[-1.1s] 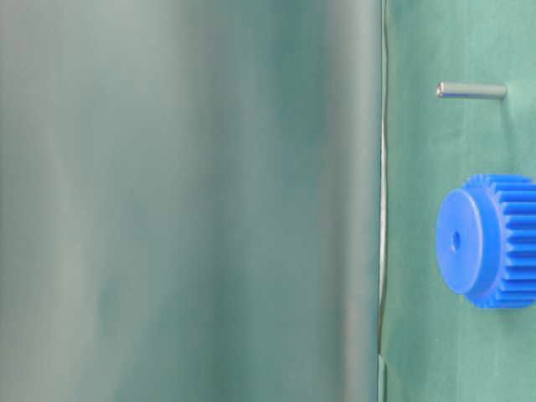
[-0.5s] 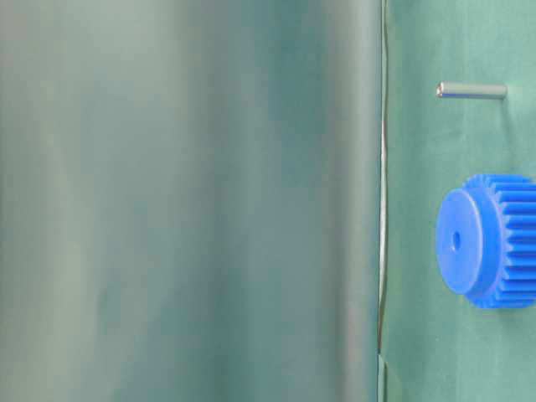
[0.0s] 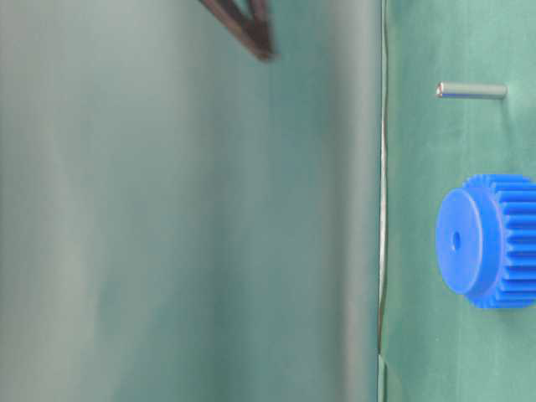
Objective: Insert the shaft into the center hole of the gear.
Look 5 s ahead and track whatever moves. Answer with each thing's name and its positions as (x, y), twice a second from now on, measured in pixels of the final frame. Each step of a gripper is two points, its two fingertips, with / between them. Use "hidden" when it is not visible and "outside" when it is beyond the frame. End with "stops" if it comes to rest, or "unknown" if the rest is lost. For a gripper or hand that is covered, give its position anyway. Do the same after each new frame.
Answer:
silver metal shaft: (472, 90) (472, 90) (472, 90) (435, 98) (399, 105) (372, 125) (381, 198) (401, 243) (421, 245) (417, 245) (414, 241)
black robot gripper: (271, 58)/(262, 57) (452, 100)/(416, 105) (477, 94)/(435, 99) (433, 102)/(404, 106) (390, 110)/(372, 113) (357, 132)/(348, 134) (365, 206)/(357, 206) (385, 254)/(377, 252) (407, 261)/(399, 259) (402, 262)/(394, 260) (399, 258)/(390, 256)

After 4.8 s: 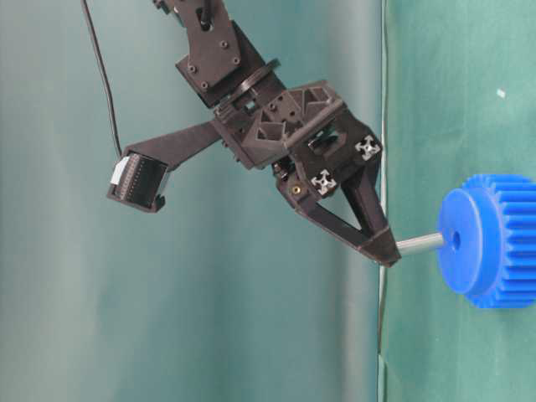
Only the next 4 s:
silver metal shaft: (410, 246) (420, 234) (425, 235) (425, 238) (420, 243) (430, 247) (439, 250) (448, 246) hidden
black robot gripper: (394, 264)/(386, 261) (405, 251)/(397, 249) (412, 252)/(403, 250) (411, 256)/(402, 253) (405, 259)/(397, 257) (415, 265)/(406, 262) (424, 269)/(415, 265) (435, 260)/(426, 257) (455, 245)/(446, 242)

